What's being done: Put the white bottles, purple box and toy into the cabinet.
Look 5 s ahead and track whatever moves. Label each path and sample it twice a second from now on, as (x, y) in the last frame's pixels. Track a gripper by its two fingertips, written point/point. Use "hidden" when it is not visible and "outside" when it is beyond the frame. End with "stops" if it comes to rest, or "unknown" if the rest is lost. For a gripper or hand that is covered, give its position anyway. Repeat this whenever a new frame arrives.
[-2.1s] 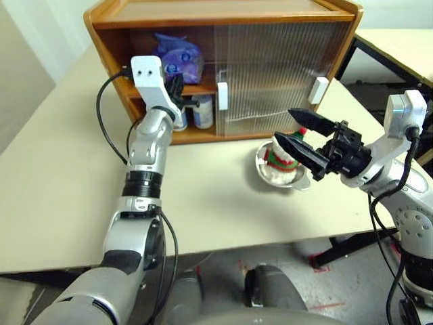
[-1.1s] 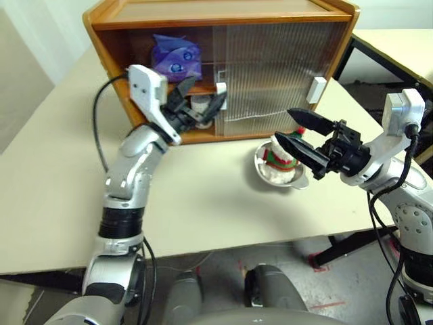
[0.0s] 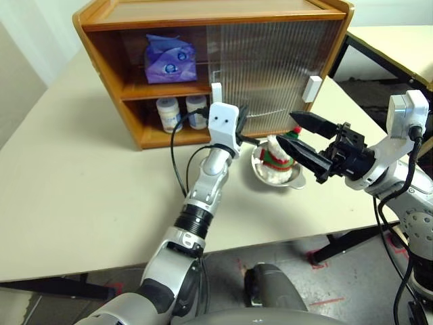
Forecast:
purple tissue pack: (171, 60) (168, 60) (168, 60) (171, 60) (172, 60) (168, 61) (168, 61) (171, 60) (179, 60) (183, 59) (176, 60)
ribbed glass sliding door with white handle: (262, 78) (260, 78) (256, 78) (258, 78) (259, 78) (251, 78) (230, 80) (196, 82) (177, 83) (181, 83) (174, 83)
cracked ribbed glass sliding door with white handle: (271, 77) (269, 77) (269, 77) (271, 77) (272, 78) (268, 77) (268, 77) (271, 77) (279, 79) (283, 79) (276, 78)
left gripper: (235, 103)/(247, 106) (221, 97)/(227, 99) (202, 94)/(206, 95) (203, 95)/(208, 96) (216, 94)/(220, 96) (212, 94)/(217, 95) (191, 95)/(196, 97) (158, 98)/(163, 99) (147, 96)/(152, 96) (193, 85)/(201, 88) (191, 84)/(213, 101)
right gripper: (275, 136)/(289, 113) (276, 136)/(290, 114) (275, 136)/(288, 112) (274, 135)/(287, 112) (275, 134)/(288, 112) (275, 134)/(289, 111) (275, 133)/(288, 110) (273, 134)/(285, 111) (271, 132)/(283, 109) (271, 130)/(283, 107) (288, 123)/(300, 106)

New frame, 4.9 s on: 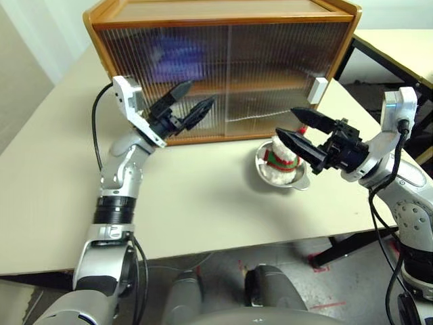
purple tissue pack: (177, 60) (170, 61) (168, 61) (169, 61) (168, 61) (168, 61) (168, 61) (175, 60) (181, 60) (172, 61) (172, 61)
ribbed glass sliding door with white handle: (175, 83) (168, 84) (167, 84) (168, 84) (166, 84) (166, 84) (166, 84) (174, 83) (179, 83) (170, 84) (170, 84)
cracked ribbed glass sliding door with white handle: (277, 79) (269, 77) (268, 77) (269, 77) (267, 77) (252, 78) (216, 81) (189, 82) (195, 81) (187, 83) (187, 83)
left gripper: (193, 81)/(216, 97) (185, 96)/(200, 116) (187, 96)/(202, 118) (187, 97)/(203, 119) (189, 95)/(206, 118) (188, 95)/(206, 116) (188, 93)/(206, 114) (185, 93)/(204, 114) (189, 92)/(208, 114) (196, 91)/(212, 112) (196, 93)/(212, 114)
right gripper: (275, 129)/(290, 109) (339, 99)/(341, 95) (332, 92)/(334, 89) (316, 93)/(318, 90) (318, 92)/(321, 89) (300, 85)/(302, 83) (263, 84)/(265, 81) (235, 99)/(237, 95) (247, 87)/(250, 84) (275, 114)/(296, 101) (277, 152)/(298, 141)

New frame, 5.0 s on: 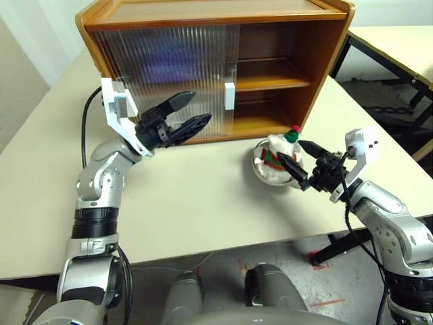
purple tissue pack: (172, 61) (172, 61) (174, 61) (175, 60) (178, 60) (180, 60) (184, 59) (188, 59) (202, 57) (207, 56) (201, 57)
ribbed glass sliding door with white handle: (170, 84) (170, 84) (172, 84) (174, 83) (176, 83) (179, 83) (183, 82) (186, 82) (201, 80) (206, 79) (200, 80)
cracked ribbed glass sliding door with white handle: (187, 83) (187, 83) (188, 82) (190, 82) (192, 82) (195, 81) (199, 81) (202, 81) (216, 80) (222, 79) (216, 80)
white plush toy with green hat: (278, 156) (279, 156) (281, 157) (284, 149) (291, 114) (297, 79) (293, 65) (288, 60) (288, 58) (290, 57) (286, 53)
steel bowl: (277, 163) (277, 163) (279, 164) (281, 165) (283, 165) (285, 166) (288, 166) (290, 167) (300, 170) stops
left gripper: (196, 93)/(212, 114) (191, 91)/(209, 113) (189, 90)/(207, 112) (188, 90)/(206, 112) (186, 93)/(205, 114) (184, 96)/(204, 117) (181, 98)/(202, 119) (175, 101)/(197, 122) (165, 105)/(189, 125) (162, 103)/(188, 123) (179, 100)/(200, 121)
right gripper: (277, 152)/(298, 141) (279, 165)/(298, 154) (279, 161)/(295, 151) (283, 149)/(293, 143) (291, 113)/(300, 109) (298, 78)/(306, 75) (295, 64)/(303, 60) (290, 59)/(298, 55) (288, 58)/(297, 53) (286, 59)/(305, 49) (293, 70)/(318, 52)

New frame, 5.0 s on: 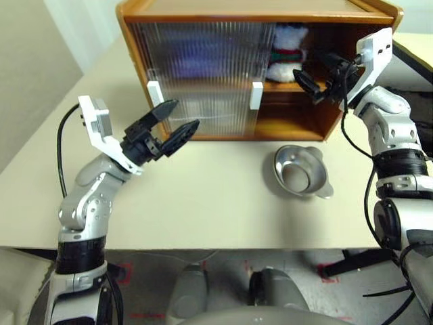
purple tissue pack: (201, 57) (187, 59) (180, 60) stops
ribbed glass sliding door with white handle: (200, 80) (186, 82) (179, 83) stops
cracked ribbed glass sliding door with white handle: (216, 80) (201, 81) (195, 81) stops
white plush toy with green hat: (286, 53) (268, 52) (260, 51) stops
steel bowl: (301, 171) (290, 167) (286, 166) (286, 166) (286, 166) (288, 167) (287, 167) (288, 167) (286, 166) (289, 161) (293, 151)
left gripper: (179, 100)/(200, 121) (188, 99)/(207, 119) (190, 97)/(207, 119) (188, 97)/(205, 118) (187, 96)/(205, 118) (185, 95)/(203, 118) (185, 95)/(202, 118) (183, 95)/(201, 116) stops
right gripper: (293, 70)/(318, 52) (319, 93)/(335, 91) (326, 132)/(330, 126) (320, 170)/(326, 157) (313, 193)/(321, 174) (311, 191)/(317, 170) (311, 191)/(318, 171) (313, 190)/(316, 180) (315, 180)/(316, 176) (318, 174)/(319, 170) (322, 159)/(324, 155)

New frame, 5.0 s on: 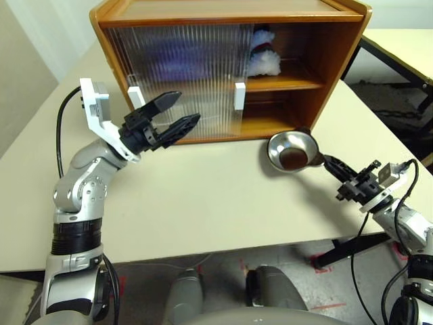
purple tissue pack: (182, 60) (181, 60) (179, 60) (185, 59) (205, 56) (216, 56) (206, 57) (188, 59) (176, 61) (192, 59) (195, 58)
ribbed glass sliding door with white handle: (181, 83) (179, 83) (178, 83) (184, 82) (204, 79) (216, 79) (205, 79) (187, 81) (174, 83) (190, 81) (193, 81)
cracked ribbed glass sliding door with white handle: (197, 81) (196, 81) (195, 81) (201, 81) (221, 80) (231, 79) (222, 80) (204, 81) (192, 82) (207, 80) (210, 80)
white plush toy with green hat: (262, 52) (262, 52) (260, 51) (267, 52) (287, 53) (298, 54) (289, 53) (270, 52) (258, 51) (274, 52) (277, 52)
steel bowl: (293, 151) (293, 135) (286, 119) (279, 112) (277, 108) (281, 109) (285, 112) (285, 116) (276, 115) (278, 109) (275, 108)
left gripper: (182, 92)/(200, 114) (181, 93)/(200, 115) (179, 92)/(198, 114) (168, 96)/(190, 117) (155, 99)/(179, 121) (151, 101)/(177, 123) (167, 97)/(190, 118) (182, 93)/(202, 114) (182, 94)/(202, 115) (163, 99)/(187, 119) (164, 97)/(187, 118)
right gripper: (322, 159)/(324, 155) (321, 146)/(323, 141) (310, 129)/(313, 125) (299, 123)/(302, 118) (294, 116)/(297, 112) (296, 116)/(301, 112) (305, 122)/(313, 109) (310, 127)/(320, 108) (302, 127)/(310, 108) (287, 124)/(296, 102) (279, 130)/(286, 112)

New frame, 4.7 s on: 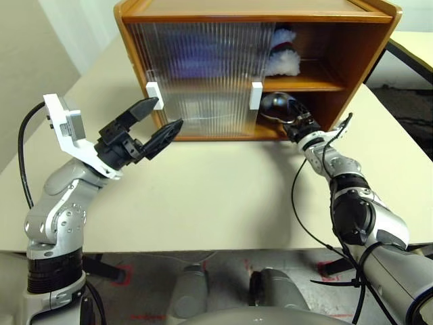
purple tissue pack: (200, 58) (191, 59) (183, 60) (180, 60) (185, 59) (188, 59) (186, 59) (181, 60) stops
ribbed glass sliding door with white handle: (198, 80) (190, 81) (182, 82) (179, 83) (183, 82) (187, 82) (185, 82) (179, 83) stops
cracked ribbed glass sliding door with white handle: (215, 80) (207, 81) (199, 81) (196, 82) (200, 81) (228, 80) (260, 79) (280, 79) stops
white plush toy with green hat: (282, 52) (274, 52) (265, 52) (262, 52) (267, 52) (269, 53) (267, 53) (262, 52) stops
steel bowl: (279, 108) (272, 108) (265, 107) (263, 107) (267, 108) (269, 108) (267, 108) (262, 107) stops
left gripper: (159, 98)/(183, 119) (167, 96)/(189, 117) (176, 93)/(196, 114) (179, 93)/(199, 114) (173, 95)/(195, 116) (174, 94)/(196, 115) (175, 94)/(197, 115) (177, 95)/(198, 115) (178, 95)/(199, 115) (159, 103)/(182, 118) (105, 132)/(135, 135)
right gripper: (283, 124)/(291, 100) (277, 135)/(283, 119) (271, 146)/(274, 138) (256, 138)/(258, 135) (227, 102)/(230, 99) (258, 95)/(262, 93) (291, 95)/(295, 93) (311, 93)/(315, 92) (309, 101)/(315, 100) (313, 123)/(331, 121) (329, 144)/(359, 140)

